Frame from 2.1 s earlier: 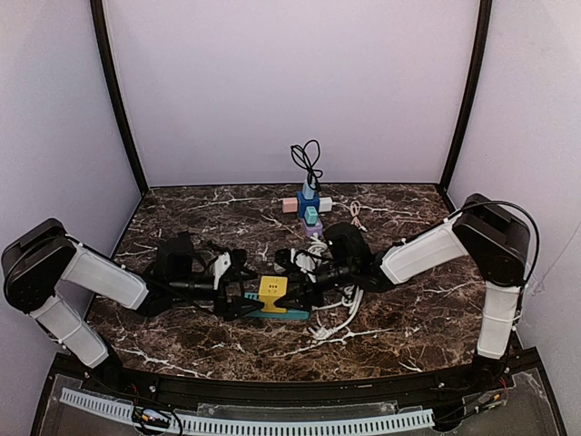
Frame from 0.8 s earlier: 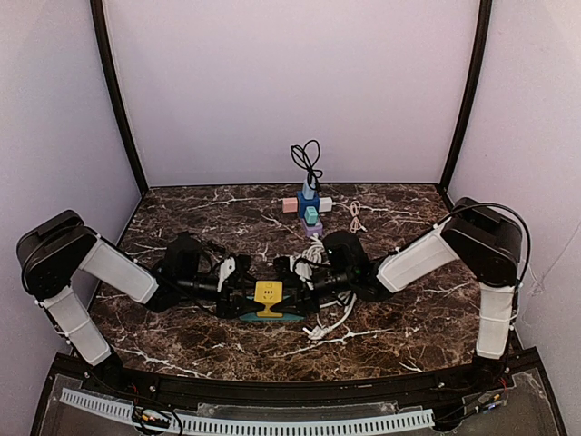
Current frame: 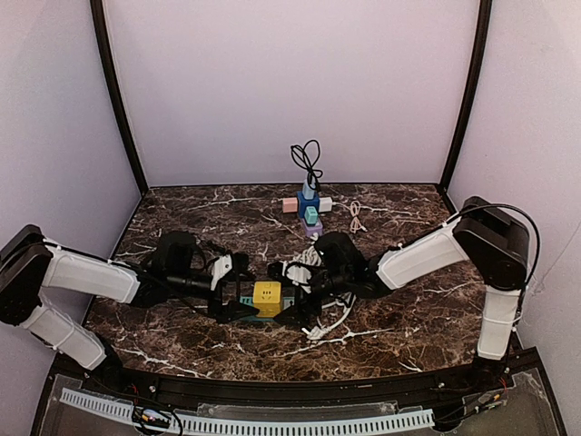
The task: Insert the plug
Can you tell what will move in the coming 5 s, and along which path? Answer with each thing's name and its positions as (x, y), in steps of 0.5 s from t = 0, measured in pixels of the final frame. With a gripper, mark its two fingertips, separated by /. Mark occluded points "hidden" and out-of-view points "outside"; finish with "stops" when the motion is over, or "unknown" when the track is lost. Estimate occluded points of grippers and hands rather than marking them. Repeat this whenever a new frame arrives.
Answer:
blue plug adapter: hidden (171, 273) (171, 273) (171, 273) (171, 273) (173, 273) (174, 266) (177, 244) (194, 193) (220, 208) (223, 208)
robot's left gripper: (255, 278)/(258, 311) (224, 235)/(238, 262) (140, 237)/(165, 240) (134, 275)/(167, 273) (154, 278)/(186, 273) (162, 276)/(186, 272) (163, 276)/(185, 272) (166, 247)/(189, 246) (188, 175)/(205, 201) (217, 190)/(229, 224) (219, 190)/(232, 225)
robot's right gripper: (275, 319)/(279, 286) (275, 282)/(282, 242) (283, 248)/(305, 222) (280, 256)/(304, 235) (275, 261)/(298, 240) (274, 262)/(297, 240) (279, 264)/(302, 241) (280, 243)/(307, 222) (266, 203)/(293, 191) (230, 215)/(252, 197) (221, 212)/(235, 200)

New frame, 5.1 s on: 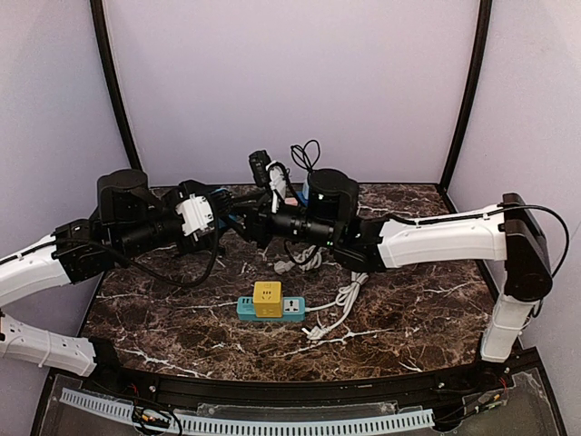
blue plug adapter: (223, 207) (239, 220) (261, 253) (260, 274) (262, 272) (266, 261) (264, 260) (262, 267) stops
robot's left gripper: (219, 189)/(231, 224) (223, 194)/(238, 236) (239, 253)/(239, 283) (248, 266)/(249, 283) (248, 269)/(249, 276) (253, 263)/(255, 269) (251, 256)/(252, 263) (241, 261)/(245, 284) (248, 276)/(250, 294) (252, 273)/(253, 281) (253, 276)/(254, 281)
robot's right gripper: (219, 210)/(227, 203) (237, 216)/(240, 213) (271, 279)/(271, 273) (263, 277)/(263, 271) (270, 291)/(271, 256) (281, 278)/(282, 249) (272, 271)/(272, 267) (269, 284)/(269, 279) stops

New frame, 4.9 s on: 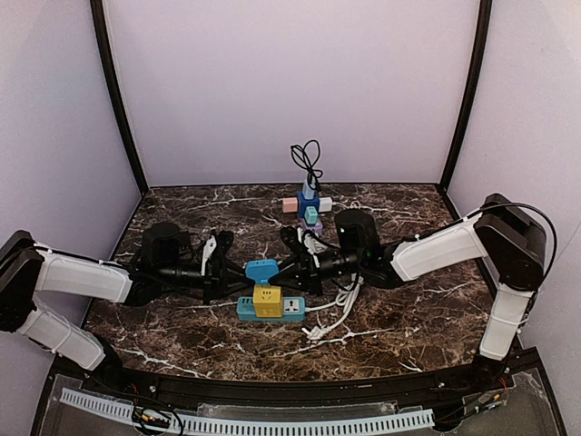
blue plug adapter: (262, 271) (263, 273) (263, 277) (263, 278) (264, 279) (265, 280) (266, 280) (266, 279) (267, 281) stops
robot's left gripper: (252, 275)/(253, 281) (254, 278)/(255, 283) (254, 282)/(255, 287) (255, 282)/(255, 288) (255, 281)/(255, 287) (257, 284)/(256, 290) (257, 283)/(257, 289) (257, 282)/(257, 289) (258, 282)/(258, 292) stops
robot's right gripper: (270, 281)/(270, 277) (271, 283)/(271, 279) (271, 287)/(271, 283) (271, 288)/(271, 283) (271, 287)/(272, 283) (269, 294)/(269, 285) (264, 290)/(264, 282) (265, 287)/(265, 283) (265, 289)/(265, 284) (265, 292)/(265, 287) (266, 294)/(266, 289)

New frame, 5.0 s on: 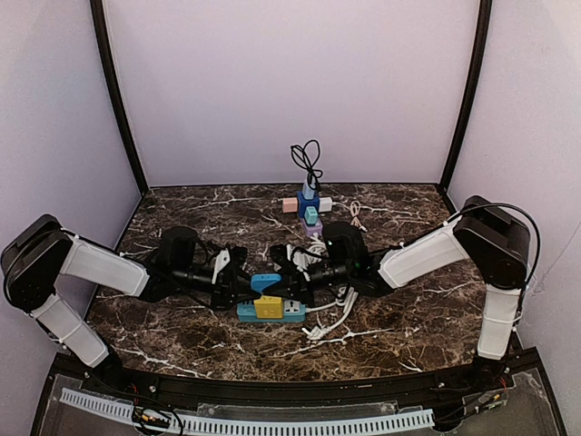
black corded power plug: hidden hidden (184, 240) (184, 240) (184, 240) (182, 240) (188, 227) (203, 191) (225, 174) (251, 194) (275, 195)
robot's left gripper: (259, 285)/(259, 295) (255, 272)/(256, 296) (238, 256)/(242, 284) (164, 208)/(187, 214) (166, 227)/(188, 229) (171, 237)/(191, 236) (178, 244)/(188, 243) (179, 233)/(190, 233) (216, 163)/(224, 179) (251, 186)/(258, 206) (248, 180)/(256, 199)
robot's right gripper: (266, 294)/(266, 289) (267, 299)/(267, 286) (273, 306)/(275, 271) (276, 237)/(297, 209) (287, 235)/(316, 215) (285, 243)/(313, 222) (285, 243)/(313, 222) (286, 237)/(314, 216) (299, 170)/(324, 149) (259, 196)/(283, 170) (249, 189)/(255, 184)

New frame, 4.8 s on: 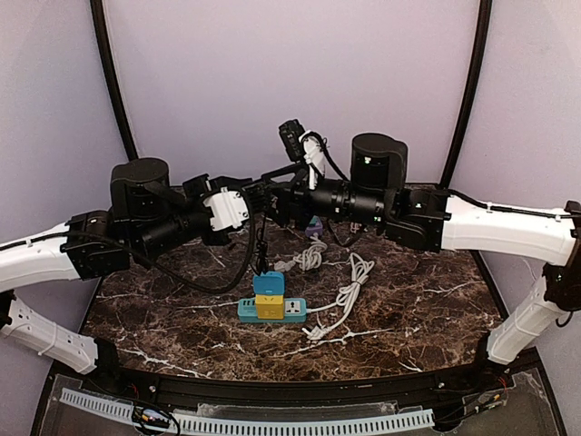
black corded power plug: (262, 196) (301, 193) (308, 256) (304, 298) (297, 286) (293, 281) (295, 263) (294, 253) (292, 250) (311, 275) (312, 290)
robot's left gripper: (250, 181)/(257, 201) (238, 176)/(259, 225) (233, 233)/(248, 269) (243, 264)/(250, 292) (274, 275)/(273, 304) (286, 282)/(286, 300) (287, 272)/(289, 284) (286, 255)/(287, 267) (286, 254)/(287, 267) (276, 244)/(282, 279) (238, 227)/(250, 259)
robot's right gripper: (248, 193)/(262, 179) (280, 192)/(285, 187) (312, 264)/(313, 257) (304, 306)/(304, 298) (296, 287)/(295, 276) (293, 290)/(292, 279) (288, 295)/(288, 260) (301, 276)/(304, 241) (295, 259)/(295, 247) (326, 265)/(327, 255) (314, 297)/(313, 289)

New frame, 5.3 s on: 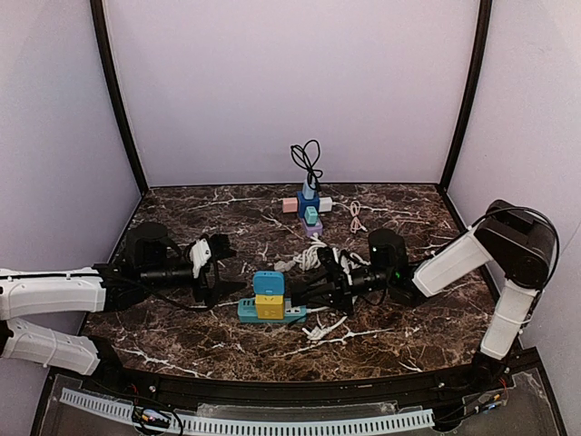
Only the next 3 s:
black corded power plug: (300, 292) (296, 299) (292, 301) stops
robot's left gripper: (235, 253)/(245, 284) (236, 258)/(246, 288) (237, 256)/(247, 286) (237, 256)/(248, 286) (236, 255)/(246, 286) (216, 243)/(233, 272) (122, 223)/(151, 227)
robot's right gripper: (302, 298)/(301, 290) (298, 304)/(297, 296) (294, 305)/(293, 297) (294, 311)/(293, 302) (294, 320)/(293, 297) (299, 297)/(303, 260) (405, 212)/(433, 211)

